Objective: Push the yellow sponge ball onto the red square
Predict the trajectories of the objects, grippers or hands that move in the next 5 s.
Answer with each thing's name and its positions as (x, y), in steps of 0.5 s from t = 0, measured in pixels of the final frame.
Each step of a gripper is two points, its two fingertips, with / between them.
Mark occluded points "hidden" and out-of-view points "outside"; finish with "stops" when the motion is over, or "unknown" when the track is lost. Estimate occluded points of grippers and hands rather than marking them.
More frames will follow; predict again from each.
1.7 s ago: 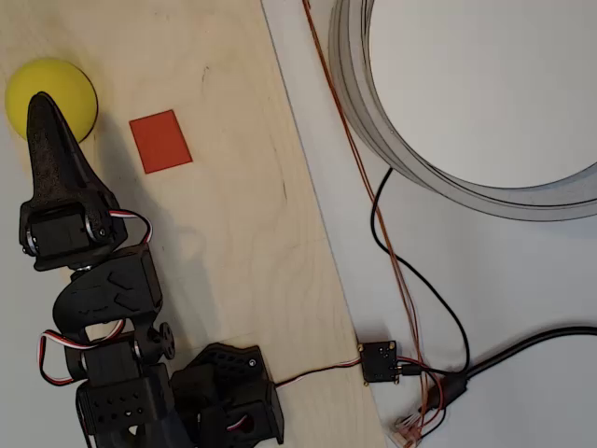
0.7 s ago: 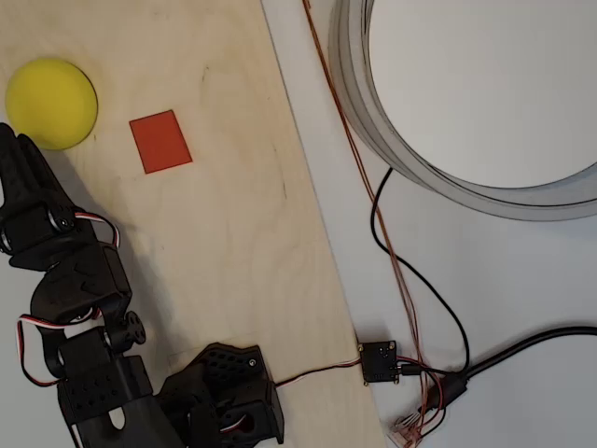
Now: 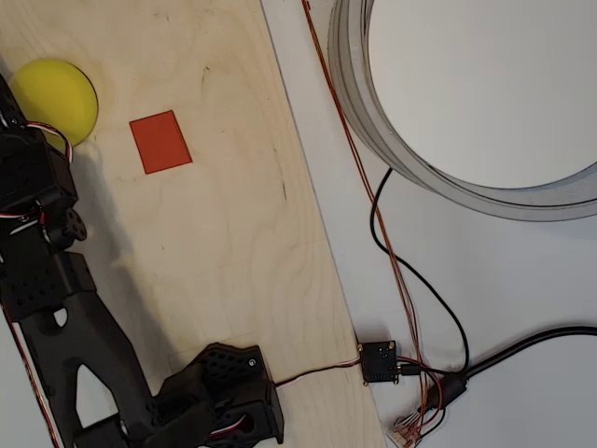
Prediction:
yellow sponge ball: (51, 104) (51, 104) (51, 104) (51, 104) (51, 104) (51, 104) (51, 106) (55, 119) (59, 131) (63, 144) (67, 153)
gripper: outside outside outside (13, 16)/outside (36, 38)/(32, 13) (37, 20)/outside (36, 29)/(33, 4) (47, 55)/(47, 30) (46, 69)/(46, 45) (47, 83)/(46, 59) (51, 94)/(51, 71)

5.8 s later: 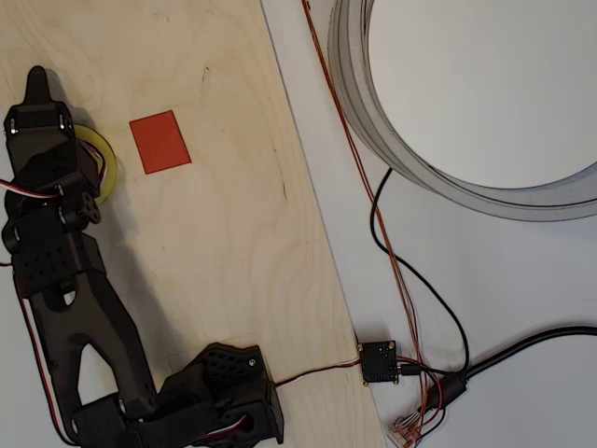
yellow sponge ball: (72, 167) (72, 167) (72, 167) (72, 167) (72, 167) (75, 165) (93, 157) (98, 154) (98, 154) (102, 152) (120, 140)
gripper: (42, 98)/(38, 76) outside outside (2, 153)/outside (7, 169)/(3, 150) (25, 172)/(20, 154) (44, 161)/(39, 144) (57, 151)/(52, 135) (64, 148)/(60, 131) (82, 140)/(77, 124) (109, 123)/(104, 108)

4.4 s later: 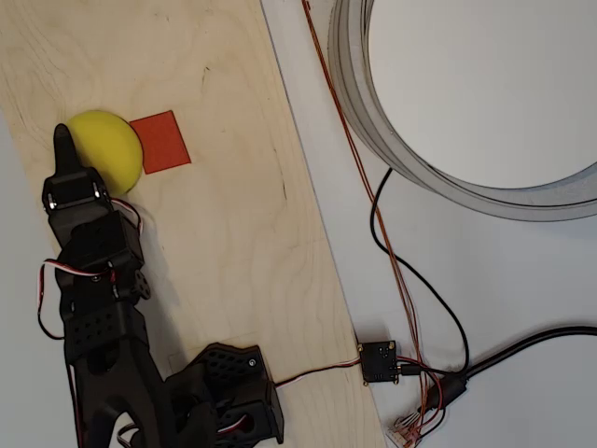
yellow sponge ball: (99, 154) (117, 142) (133, 134) (150, 126) (157, 123) (157, 125) (157, 126) (157, 126) (157, 126) (157, 129) (156, 133)
gripper: (78, 142)/(74, 127) (102, 127)/(96, 112) (121, 116)/(117, 102) (143, 108)/(140, 94) (144, 110)/(141, 97) (133, 112)/(131, 99) (120, 109)/(118, 97) (135, 73)/(131, 62) (143, 54)/(141, 42) (148, 66)/(148, 53) (145, 86)/(147, 74)

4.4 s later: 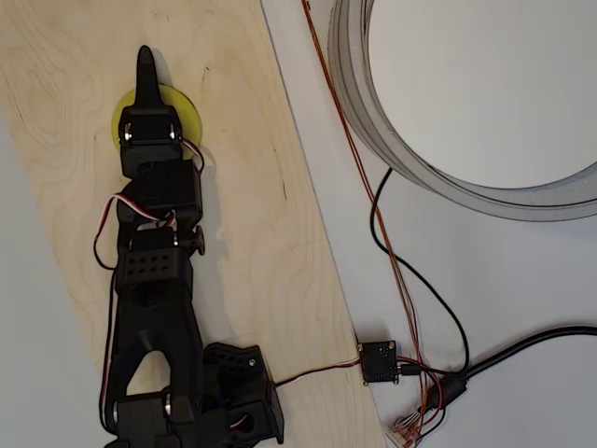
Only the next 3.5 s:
yellow sponge ball: (157, 128) (156, 132) (155, 136) stops
gripper: (147, 64)/(148, 51) (146, 83)/(148, 70) (141, 89)/(141, 77) (72, 61)/(64, 53) outside outside (2, 85)/outside (5, 71)/(4, 71)

